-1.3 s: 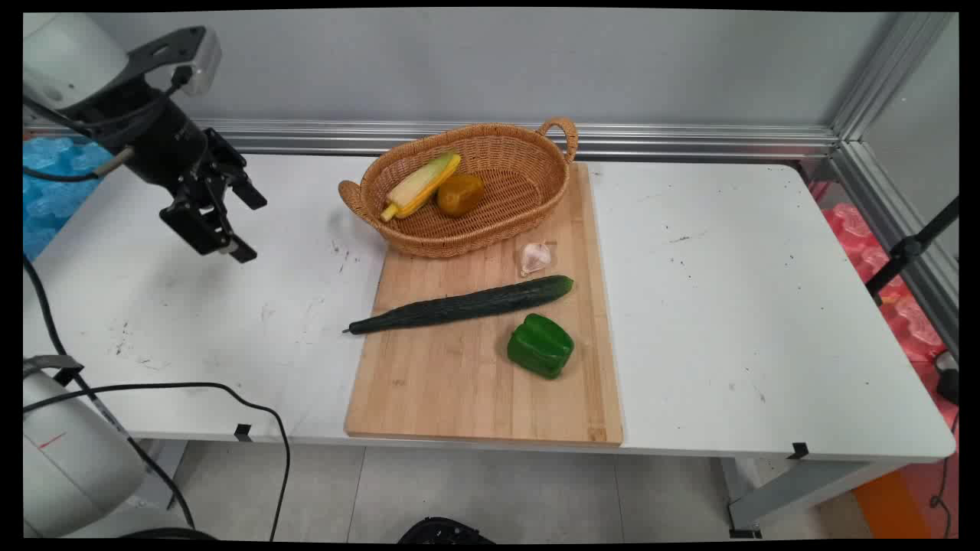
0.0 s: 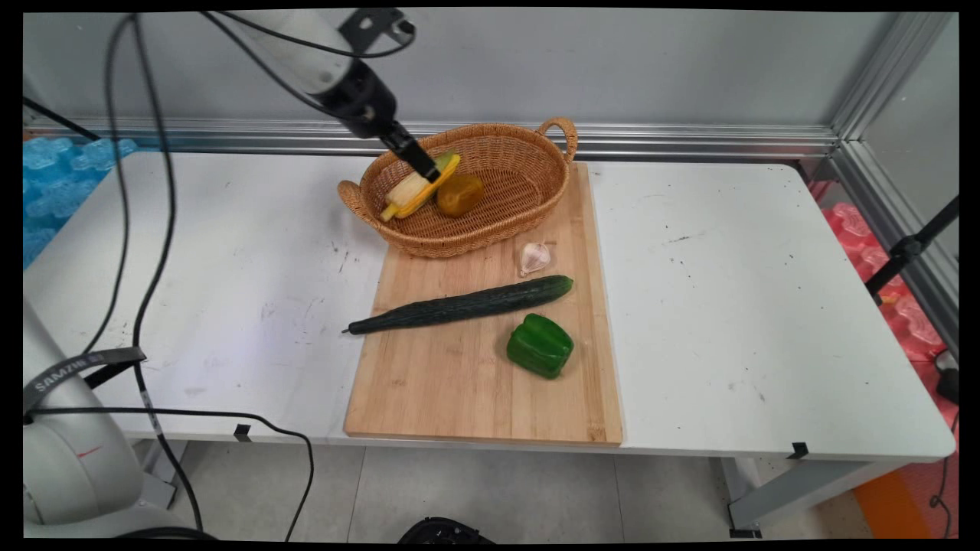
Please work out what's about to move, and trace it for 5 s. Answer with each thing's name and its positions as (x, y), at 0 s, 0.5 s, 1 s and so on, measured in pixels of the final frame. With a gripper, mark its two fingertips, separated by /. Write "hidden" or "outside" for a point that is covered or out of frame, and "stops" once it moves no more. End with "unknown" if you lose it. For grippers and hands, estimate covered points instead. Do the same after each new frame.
yellow-orange bell pepper: (459, 194) (459, 194) (459, 194) (462, 190) (462, 175) (464, 174) (463, 201) (454, 246) (443, 314) (440, 341) (439, 361)
black robot gripper: (435, 178)/(439, 153) (465, 194)/(468, 169) (484, 208)/(484, 181) (481, 203)/(480, 181) (477, 191)/(474, 168) (472, 197)/(471, 165) (463, 227)/(465, 190) (447, 275)/(455, 234) (431, 341)/(449, 301) (424, 370)/(456, 328) (420, 392)/(465, 347)

